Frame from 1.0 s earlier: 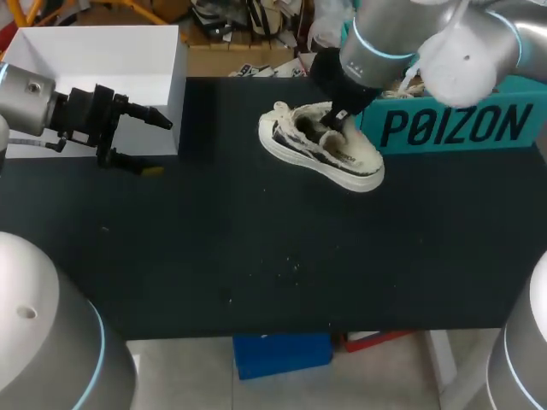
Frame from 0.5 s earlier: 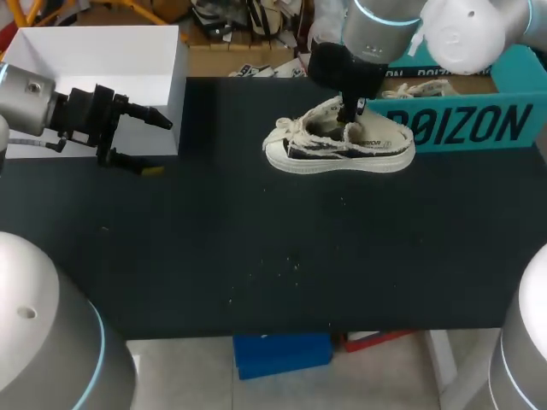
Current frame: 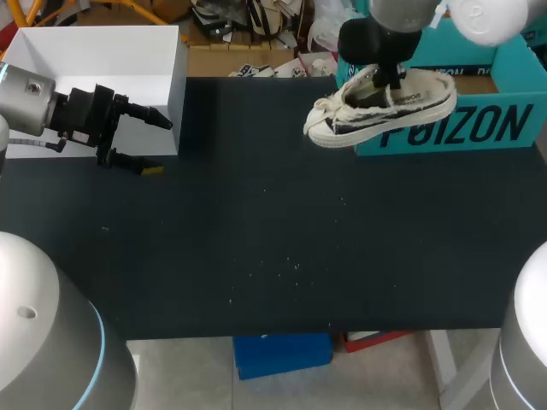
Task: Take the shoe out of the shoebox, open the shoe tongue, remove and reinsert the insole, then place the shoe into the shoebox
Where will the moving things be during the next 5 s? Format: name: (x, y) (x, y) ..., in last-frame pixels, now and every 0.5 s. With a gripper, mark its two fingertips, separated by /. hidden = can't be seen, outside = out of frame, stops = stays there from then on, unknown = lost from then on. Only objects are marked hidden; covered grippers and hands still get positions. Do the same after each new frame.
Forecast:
black and white canvas sneaker: (382, 107) (426, 60) (443, 35) (442, 29) (438, 28) (433, 28) (428, 39) (423, 54) (422, 61) (422, 69) (421, 72)
robot's right gripper: (373, 89)/(373, 88) (421, 36)/(421, 35) (439, 11)/(439, 10) (435, 4)/(435, 3) (437, 5)/(436, 5) (432, 9)/(432, 8) (426, 21)/(426, 20) (420, 40)/(420, 39) (414, 58)/(414, 58) (415, 62)/(414, 53) (417, 46)/(417, 19)

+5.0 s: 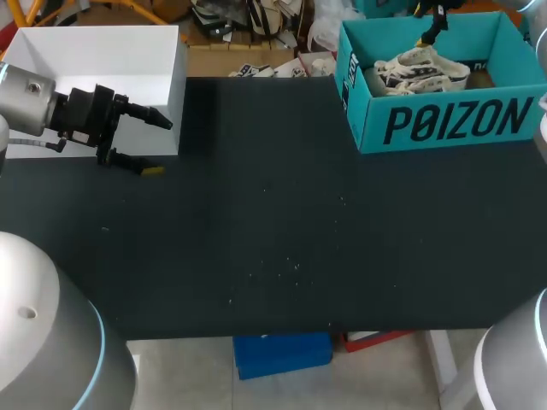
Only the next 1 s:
robot's right gripper: (417, 46)/(417, 19) (404, 30)/(405, 14) (387, 36)/(389, 22)

